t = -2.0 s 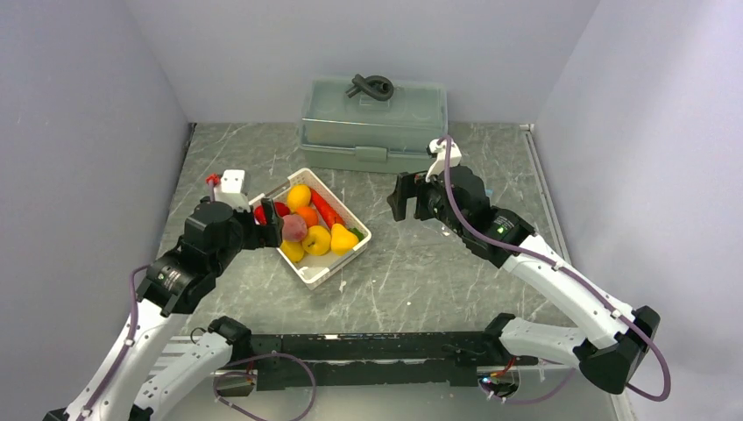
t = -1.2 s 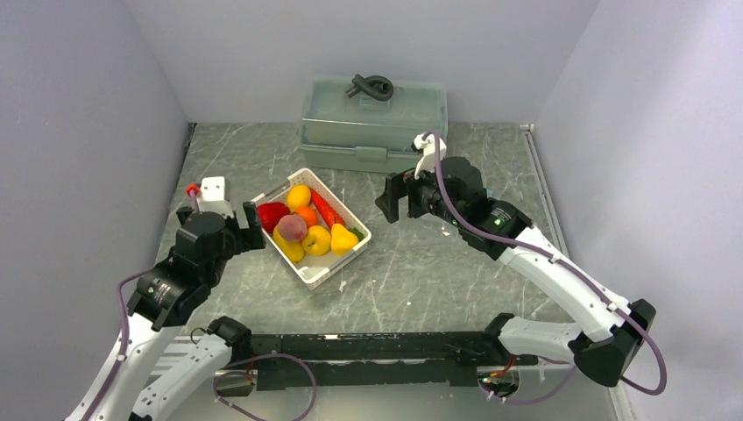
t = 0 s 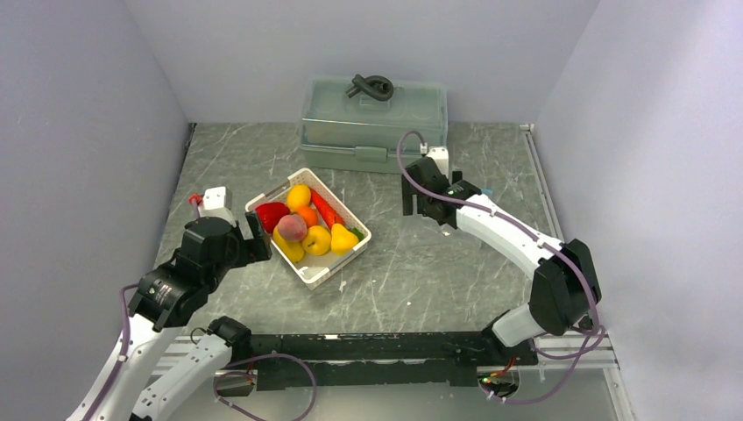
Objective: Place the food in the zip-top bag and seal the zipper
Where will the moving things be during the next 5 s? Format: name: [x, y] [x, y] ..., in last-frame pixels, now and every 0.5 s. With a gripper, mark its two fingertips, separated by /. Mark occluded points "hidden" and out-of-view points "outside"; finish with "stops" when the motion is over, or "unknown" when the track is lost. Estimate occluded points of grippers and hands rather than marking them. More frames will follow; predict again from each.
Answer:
clear zip-top bag with blue zipper: [450, 215] [450, 215] [450, 215] [450, 215] [448, 215] [437, 206] [408, 212] [383, 220] [368, 234] [361, 250] [373, 261]
robot's left gripper: [230, 243]/[268, 237] [232, 243]/[270, 237] [231, 243]/[269, 237] [231, 243]/[269, 237] [231, 243]/[269, 237] [232, 243]/[270, 237] [242, 242]/[278, 238] [258, 231]/[293, 233] [270, 228]/[304, 232] [282, 230]/[311, 236] [289, 235]/[314, 242]
robot's right gripper: [414, 205]/[448, 204] [432, 205]/[465, 212] [435, 211]/[465, 219] [444, 218]/[453, 220] [449, 221]/[449, 221] [444, 206]/[444, 206] [421, 212]/[421, 212] [406, 224]/[406, 224] [394, 239]/[394, 239] [392, 252]/[392, 252] [399, 264]/[399, 264]

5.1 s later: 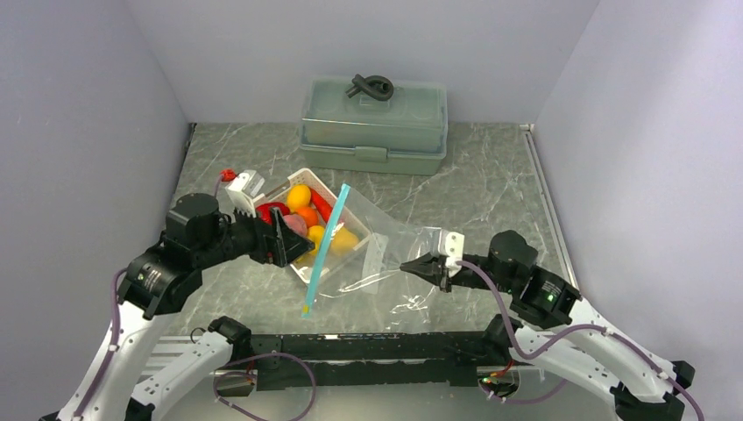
clear zip-top bag with blue zipper: [375, 263] [376, 285] [374, 286] [372, 285] [369, 284] [364, 278] [360, 276] [353, 272] [308, 248] [256, 224] [223, 225]
robot's left gripper: [290, 236]/[314, 243] [298, 240]/[316, 251] [302, 249]/[317, 260] [309, 255]/[320, 265] [310, 261]/[318, 269] [312, 265]/[316, 270] [314, 266]/[317, 269] [307, 263]/[307, 263] [282, 247]/[282, 247] [238, 227]/[238, 227] [216, 228]/[216, 228]
robot's right gripper: [400, 266]/[400, 266] [402, 281]/[402, 281] [402, 288]/[402, 287] [400, 285]/[400, 284] [394, 277]/[394, 277] [390, 272]/[390, 272] [387, 270]/[387, 270] [388, 269]/[388, 268] [388, 268]/[390, 251] [371, 234]/[382, 214] [351, 223]/[366, 205]

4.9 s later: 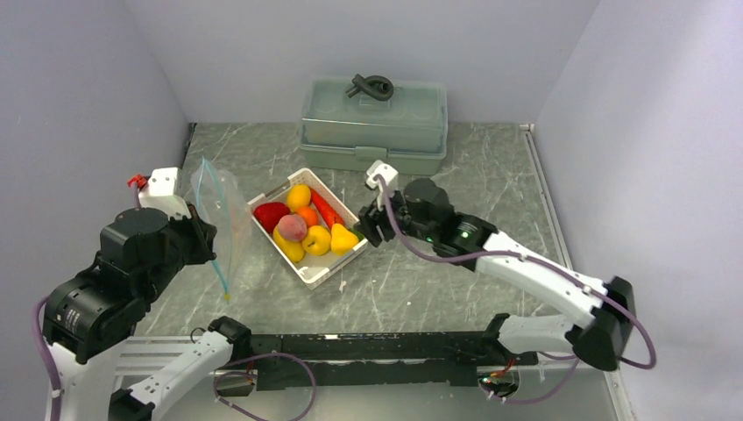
clear zip-top bag with blue zipper: [223, 224] [227, 231] [228, 234] [229, 235] [230, 236] [237, 237] [243, 238] stops
white basket of toy produce: [309, 227] [309, 227] [309, 227] [307, 227] [316, 233] [354, 239] [391, 238] [401, 239] stops
pink toy peach: [293, 228] [293, 228] [293, 228] [291, 227] [299, 233] [336, 239] [371, 235] [381, 234] [382, 235] hidden hidden
robot's left gripper: [216, 227]/[216, 227] [217, 235]/[217, 235] [217, 238]/[217, 238] [217, 240]/[217, 240] [216, 240]/[216, 240] [224, 242]/[224, 242] [229, 240]/[229, 240] stops
robot's right gripper: [355, 225]/[369, 207] [339, 208]/[357, 197] [337, 215]/[351, 206] [342, 211]/[345, 210] [348, 214]/[348, 214] [388, 232]/[389, 232] [433, 232]/[434, 232] [437, 239]/[444, 238] [412, 223]/[425, 220] [379, 237]/[391, 232] [349, 256]/[362, 248]

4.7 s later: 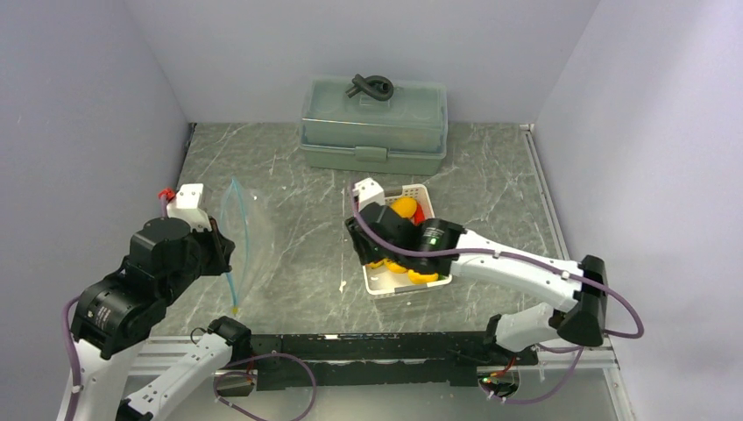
clear zip-top bag with blue zipper: [247, 241] [245, 242] [244, 242] [244, 243] [246, 243] [250, 244] [259, 243] [271, 238] [281, 233] stops
white basket of toy produce: [402, 240] [402, 240] [402, 240] [402, 240] [420, 239] [443, 238] [454, 236] stops
pink toy peach: hidden [382, 235] [382, 235] [382, 235] hidden hidden hidden hidden hidden hidden [442, 230]
robot's left gripper: [234, 243]/[234, 243] [231, 245]/[231, 245] [230, 246]/[230, 246] [230, 246]/[230, 246] [231, 247]/[231, 247] [236, 245]/[236, 245] [246, 244]/[246, 244] [260, 239]/[260, 239] [270, 230]/[270, 230] stops
robot's right gripper: [356, 246]/[369, 239] [348, 257]/[362, 250] [356, 255]/[370, 250] [357, 253]/[365, 250] [371, 249]/[372, 248] [404, 247]/[405, 247] [418, 243]/[419, 243] [400, 229]/[413, 226] [348, 225]/[364, 219] [297, 220]/[320, 210] [273, 219]/[297, 209]

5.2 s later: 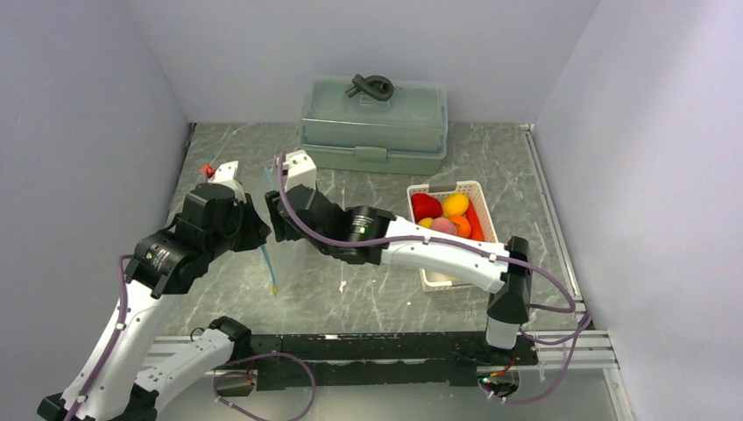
clear zip-top bag with blue zipper: [284, 231] [278, 236] [277, 241] [290, 242] [305, 237] [314, 236] [310, 236] [306, 236] stops
robot's left gripper: [269, 228]/[269, 228] [263, 226]/[263, 226] [256, 229]/[256, 229] [256, 227]/[256, 227] [264, 218]/[264, 218] [283, 211]/[283, 211] [290, 207]/[290, 207] [287, 210]/[287, 210] stops
robot's right gripper: [273, 218]/[293, 210] [291, 215]/[292, 214] [313, 215]/[313, 215] [343, 213]/[344, 213] [351, 214]/[352, 214] [356, 218]/[356, 218] [349, 222]/[350, 222] [343, 218]/[352, 216] [348, 211]/[366, 207] [388, 206]/[417, 204] [417, 216]/[448, 217]

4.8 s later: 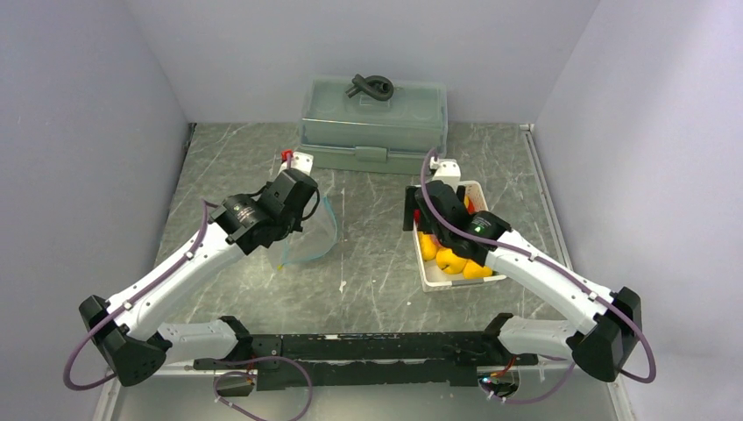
pink toy peach: [442, 230] [442, 230] [442, 230] [441, 229] [410, 219] [358, 213] [324, 221] [311, 224] [297, 230] [283, 234] [283, 234]
robot's right gripper: [409, 213]/[441, 213] [428, 223]/[462, 227] [430, 228]/[461, 233] [432, 227]/[458, 231] [409, 211]/[433, 213] [347, 218]/[370, 210] [314, 225]/[337, 214] [301, 230]/[324, 219] [296, 233]/[325, 219] [307, 222]/[336, 209] [361, 217]/[394, 208]

